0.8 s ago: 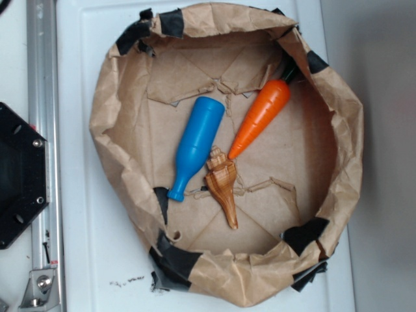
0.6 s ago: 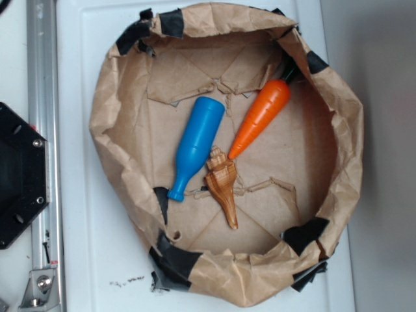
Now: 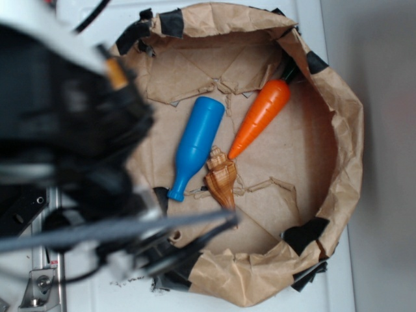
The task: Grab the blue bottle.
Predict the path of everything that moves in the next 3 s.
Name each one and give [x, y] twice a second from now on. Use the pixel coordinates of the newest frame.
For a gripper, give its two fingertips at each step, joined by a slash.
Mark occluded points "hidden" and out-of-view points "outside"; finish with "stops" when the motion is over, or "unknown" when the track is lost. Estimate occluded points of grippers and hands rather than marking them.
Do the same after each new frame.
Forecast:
blue plastic bottle: [197, 144] hidden [197, 144] [197, 144] [184, 147] [196, 151] [228, 154]
brown conch shell: [222, 183] [222, 183] [222, 183] [222, 185] [220, 193] [220, 198] [220, 201]
black robot gripper: [107, 114]/[101, 175] [208, 106]/[220, 160] [194, 98]/[230, 129] [188, 106]/[228, 123] [183, 117]/[211, 136] [202, 119]/[227, 144] [237, 117]/[268, 147]

